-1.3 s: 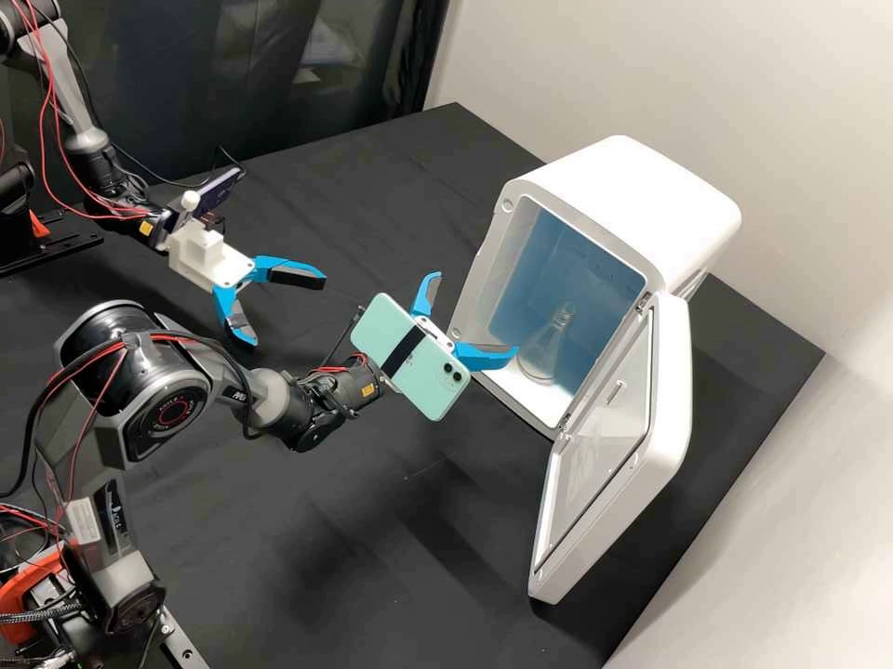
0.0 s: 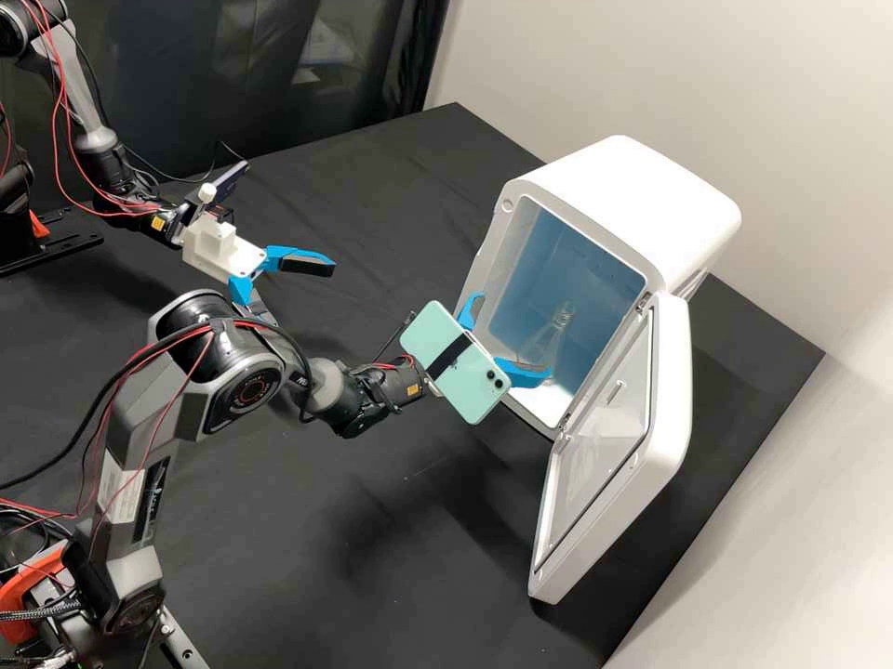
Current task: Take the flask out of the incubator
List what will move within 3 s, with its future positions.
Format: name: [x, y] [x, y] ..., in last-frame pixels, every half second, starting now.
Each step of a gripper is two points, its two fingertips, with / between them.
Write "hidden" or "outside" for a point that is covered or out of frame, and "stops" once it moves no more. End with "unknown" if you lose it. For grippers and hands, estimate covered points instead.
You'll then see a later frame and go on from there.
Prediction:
right gripper: [483, 293]/[553, 371] [496, 287]/[564, 359] [510, 292]/[574, 359] [527, 311]/[590, 379] [538, 301]/[599, 369] [544, 296]/[602, 361] [554, 307]/[596, 354]

